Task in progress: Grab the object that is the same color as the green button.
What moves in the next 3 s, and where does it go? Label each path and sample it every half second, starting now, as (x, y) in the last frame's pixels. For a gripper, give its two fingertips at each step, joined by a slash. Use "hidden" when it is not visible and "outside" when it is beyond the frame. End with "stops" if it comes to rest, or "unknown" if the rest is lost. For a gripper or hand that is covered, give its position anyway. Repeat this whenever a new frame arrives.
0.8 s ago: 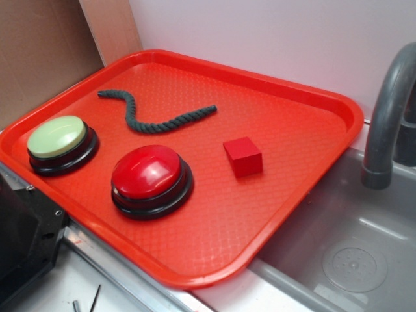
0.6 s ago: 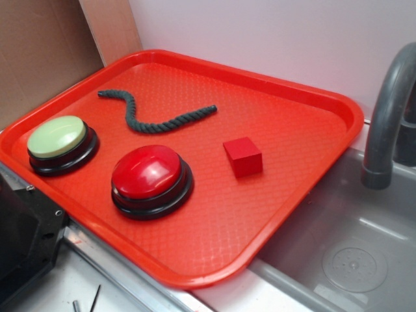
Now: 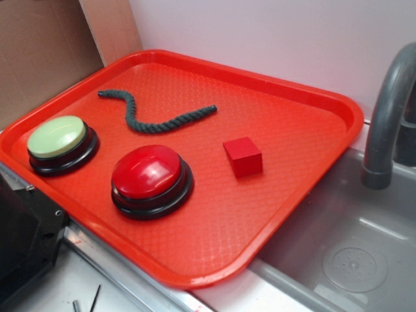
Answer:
robot's right gripper: outside (64, 29)/(119, 16) (86, 65)/(132, 52) (97, 94)/(139, 80) (111, 108)/(150, 93) (119, 105)/(142, 96) (122, 92)/(135, 88)

